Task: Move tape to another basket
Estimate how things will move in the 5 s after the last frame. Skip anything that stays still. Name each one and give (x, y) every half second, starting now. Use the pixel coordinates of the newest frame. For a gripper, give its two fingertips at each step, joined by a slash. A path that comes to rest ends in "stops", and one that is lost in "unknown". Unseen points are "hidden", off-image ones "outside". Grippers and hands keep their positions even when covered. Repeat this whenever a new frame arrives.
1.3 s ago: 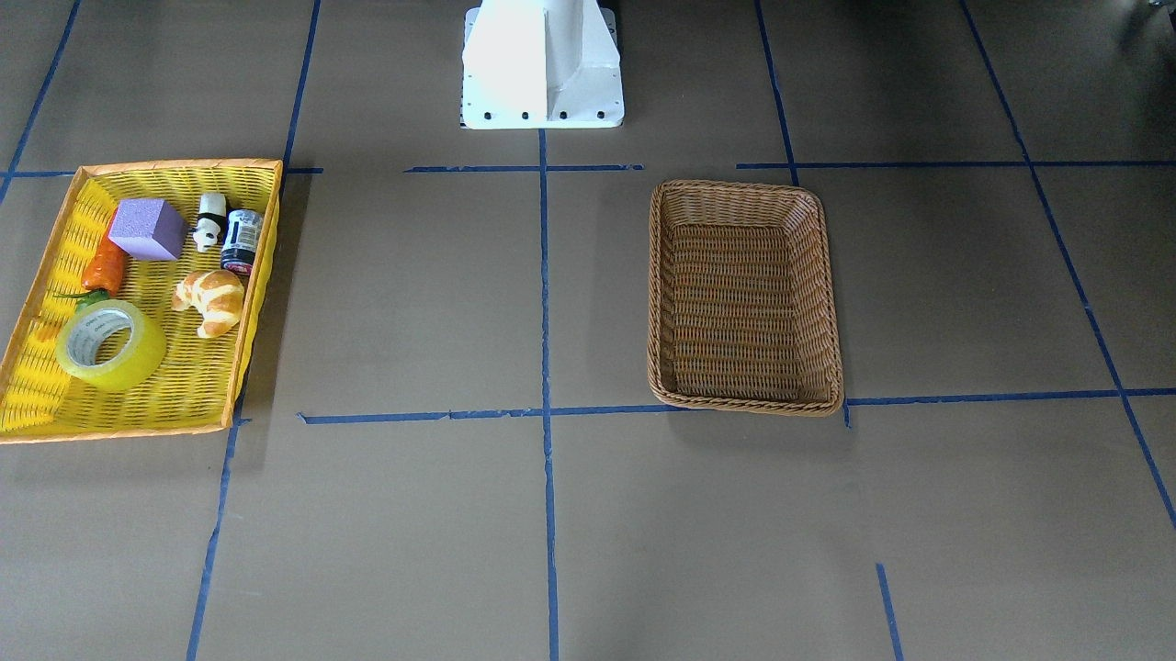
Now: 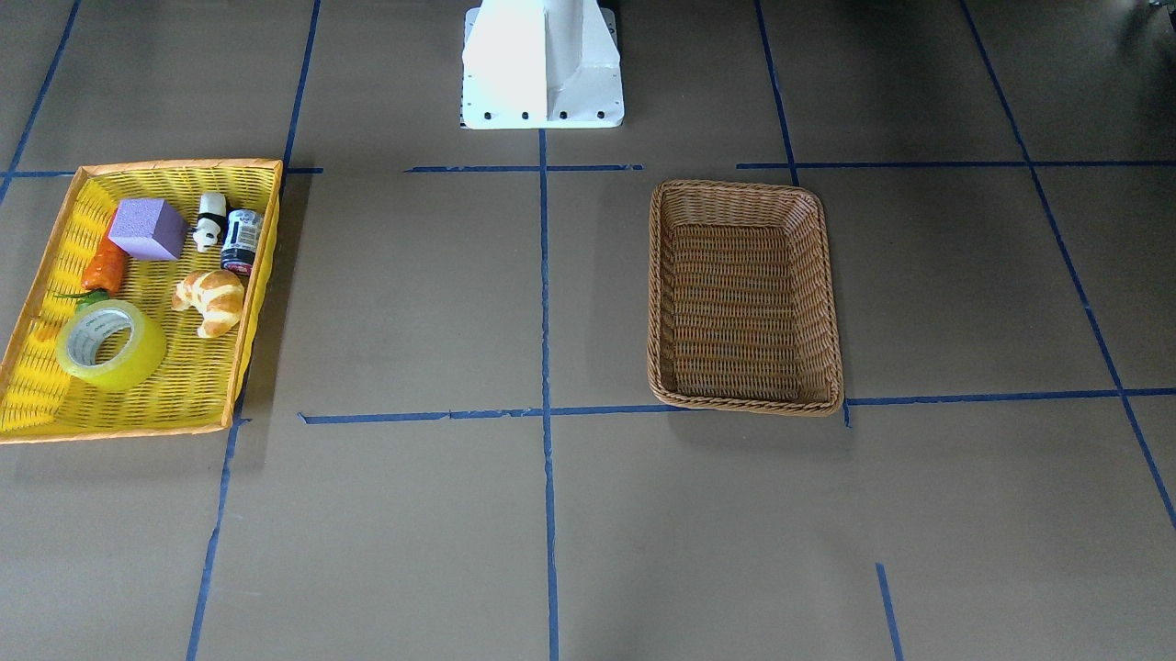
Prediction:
yellow tape roll: (112, 345) (112, 345) (112, 345) (112, 345) (112, 345) (112, 345) (105, 343) (97, 341) (96, 315) (120, 270) (224, 209)
robot's left gripper: outside outside outside outside outside outside outside outside outside outside/(1143, 244) (1063, 265)/(1015, 254)
robot's right gripper: outside outside outside (60, 325)/outside (79, 337)/(13, 367) (92, 338)/(40, 363) (96, 341)/(48, 363) (81, 350)/(64, 357) (44, 338)/(31, 345) (95, 279)/(82, 284) (224, 220)/(214, 227)

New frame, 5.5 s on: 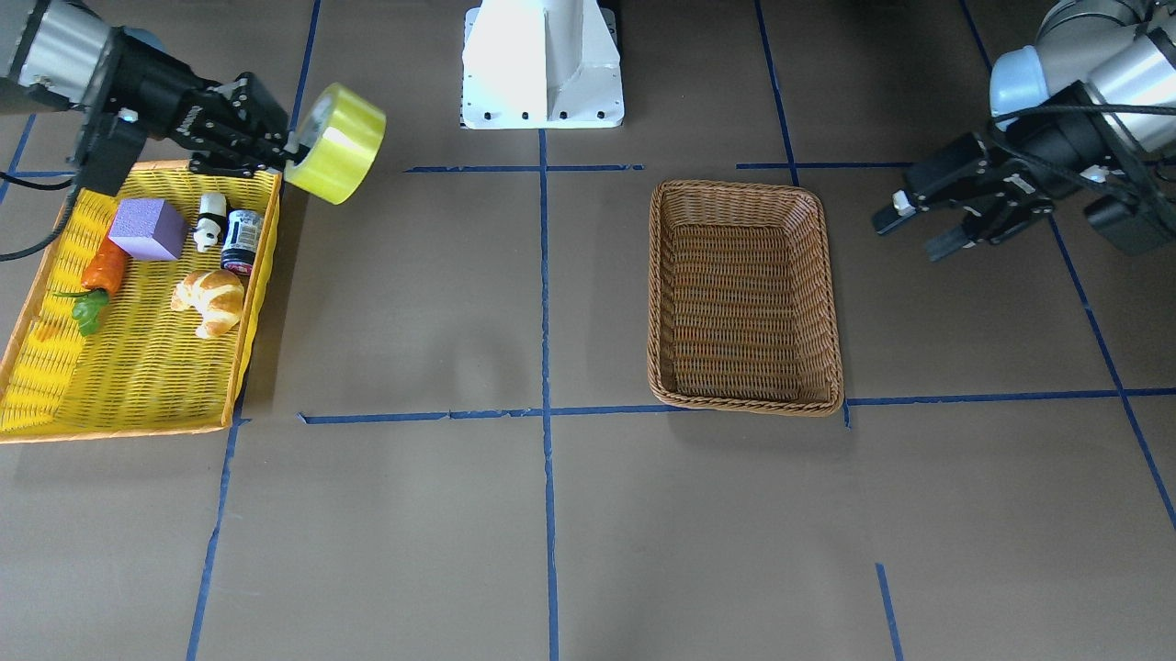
yellow tape roll: (336, 143) (389, 97) (442, 51) (495, 6) hidden hidden hidden hidden hidden hidden (620, 76)
robot's left gripper: (928, 251)/(880, 227) (762, 194)/(723, 153) (649, 81)/(635, 13) (606, 6)/outside outside outside outside outside outside outside (602, 59)/(602, 59)
robot's right gripper: (312, 166)/(304, 176) (383, 121)/(376, 132) (453, 48)/(450, 62) outside/(493, 13) outside/(506, 2) outside outside outside outside/(495, 14) outside/(457, 36) (403, 48)/(398, 110)

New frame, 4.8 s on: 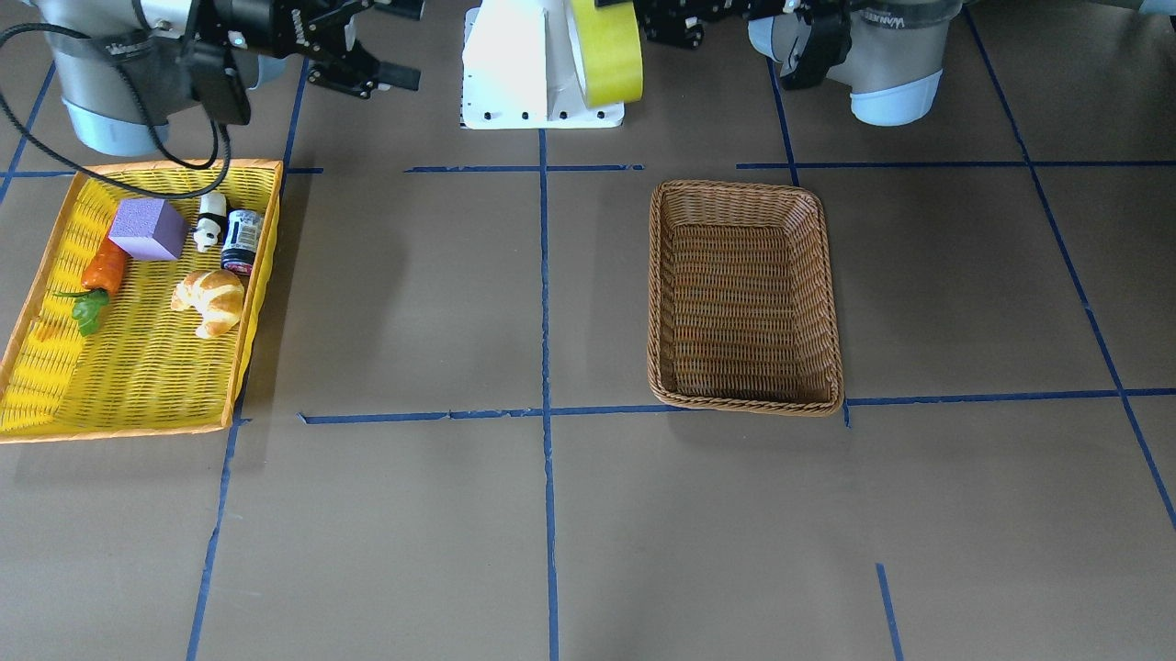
yellow tape roll: (605, 48) (649, 129) (694, 211) (720, 249) (733, 266) (733, 273) (733, 279) stops
robot's left gripper: (598, 3)/(597, 2) (619, 144)/(618, 144) (663, 217)/(662, 217) (707, 243)/(707, 243) (708, 272)/(707, 272) (714, 282)/(713, 282) (713, 282)/(710, 282) (727, 278)/(697, 286) (806, 277)/(743, 281) (1030, 283)/(955, 276) outside
robot's right gripper: (419, 12)/(418, 78) (377, 113)/(359, 165) (323, 191)/(292, 228) (300, 213)/(268, 244) (298, 221)/(266, 250) (303, 226)/(270, 254) (308, 227)/(275, 254) (305, 230)/(271, 256) (213, 261)/(173, 278) (77, 268)/(13, 283) outside

